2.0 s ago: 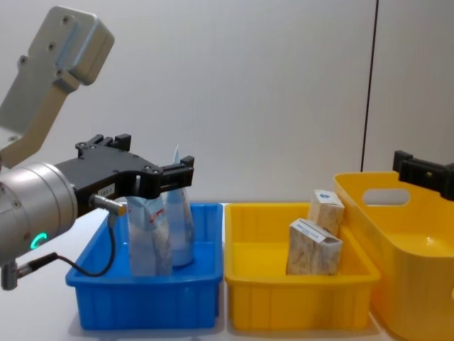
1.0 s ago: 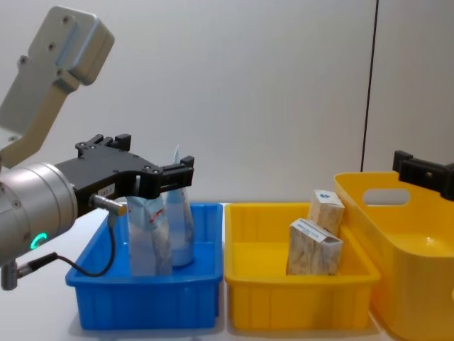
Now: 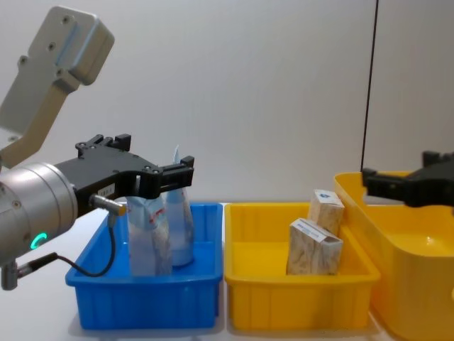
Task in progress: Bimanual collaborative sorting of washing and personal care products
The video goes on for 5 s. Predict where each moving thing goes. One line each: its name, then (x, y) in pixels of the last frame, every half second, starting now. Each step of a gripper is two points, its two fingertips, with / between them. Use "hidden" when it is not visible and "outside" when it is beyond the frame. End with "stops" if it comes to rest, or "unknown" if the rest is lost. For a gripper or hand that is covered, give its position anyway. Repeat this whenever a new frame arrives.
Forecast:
beige soap box: (314, 254) (314, 254) (314, 254) (314, 254) (314, 254) (314, 254) (312, 253) (310, 253) (308, 252) (309, 221) (333, 181)
right gripper: (365, 178)/(425, 159) (337, 190)/(391, 173) (309, 203)/(356, 186) (281, 215)/(322, 200) (281, 234)/(319, 215) (278, 245)/(314, 225) (278, 246)/(306, 227) (283, 243)/(295, 227) (287, 241)/(285, 228) (291, 203)/(285, 190) (318, 158)/(311, 144)

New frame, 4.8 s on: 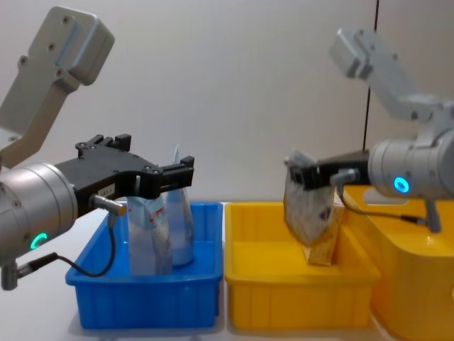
beige soap box: (309, 198) (369, 154) (416, 149) (431, 178) (410, 229) (395, 243) (395, 235) stops
left gripper: (126, 141)/(189, 164) (126, 141)/(189, 164) (126, 141)/(189, 164) (126, 141)/(189, 164) (126, 140)/(190, 163) (129, 146)/(191, 170) (116, 160)/(177, 182) (94, 177)/(155, 190) (105, 198)/(160, 202) (118, 208)/(166, 208) (124, 210)/(169, 209)
right gripper: (294, 175)/(287, 161) (354, 132)/(347, 118) (402, 127)/(395, 114) (421, 137)/(424, 125) (419, 140)/(445, 131) (416, 142)/(453, 134) stops

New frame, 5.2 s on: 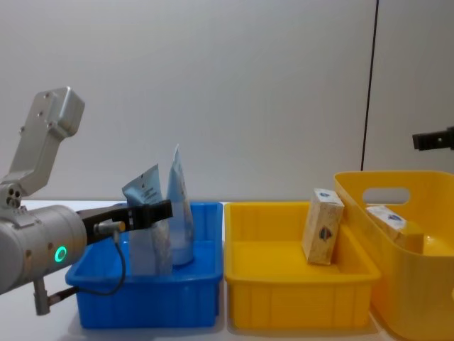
blue and white tube: (149, 234) (148, 234) (147, 234) (145, 233) (143, 224) (146, 202) (158, 161) (171, 120) (183, 101) (190, 93) (191, 93)
left gripper: (126, 211)/(169, 209) (138, 209)/(161, 209) (143, 209)/(159, 210) (143, 209)/(157, 210) (143, 201)/(156, 203) (148, 179)/(160, 181) (159, 133)/(172, 135) (170, 88)/(184, 90) (182, 67)/(196, 69) (189, 61)/(204, 62) (190, 61)/(204, 62)
right gripper: (416, 142)/(453, 134) (416, 142)/(453, 134) (416, 142)/(453, 134) (416, 142)/(453, 134) (416, 142)/(453, 134) (414, 141)/(453, 132) (409, 140)/(452, 127) (404, 138)/(451, 122) (380, 134)/(424, 113) (344, 138)/(381, 111) (302, 151)/(331, 119)

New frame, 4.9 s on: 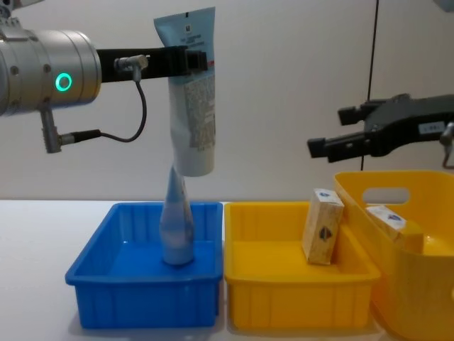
blue and white tube: (191, 92) (191, 96) (186, 101) (184, 104) (193, 104) (207, 100) (215, 98) (216, 99) (214, 99) (215, 100) (220, 101)
left gripper: (190, 60)/(204, 61) (191, 64)/(205, 65) (186, 68)/(200, 70) (183, 71)/(197, 73) (192, 70)/(207, 72) (206, 68)/(221, 68) (215, 65)/(231, 65) (218, 64)/(234, 64) (219, 63)/(235, 63) (214, 63)/(239, 62) (202, 64)/(249, 61)
right gripper: (311, 148)/(340, 117) (265, 162)/(291, 127) (237, 167)/(264, 131) (222, 166)/(254, 132) (207, 167)/(242, 135) (195, 171)/(231, 141) (182, 171)/(220, 141) (175, 164)/(212, 137) (174, 159)/(207, 136) (180, 157)/(209, 135) (195, 153)/(218, 133)

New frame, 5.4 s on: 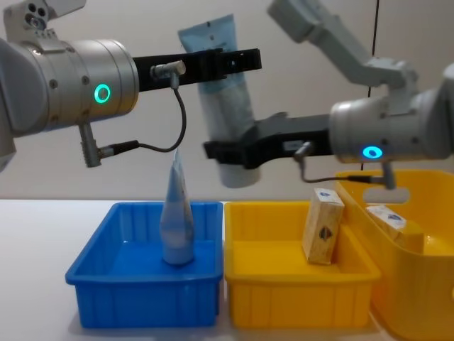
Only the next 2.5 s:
blue and white tube: (224, 102) (306, 87) (368, 81) (387, 104) (392, 130) (402, 135)
right gripper: (206, 150)/(226, 131) (293, 127)/(311, 111) (356, 116)/(372, 102) (377, 134)/(391, 120) (386, 158)/(399, 141) (397, 163)/(409, 145)

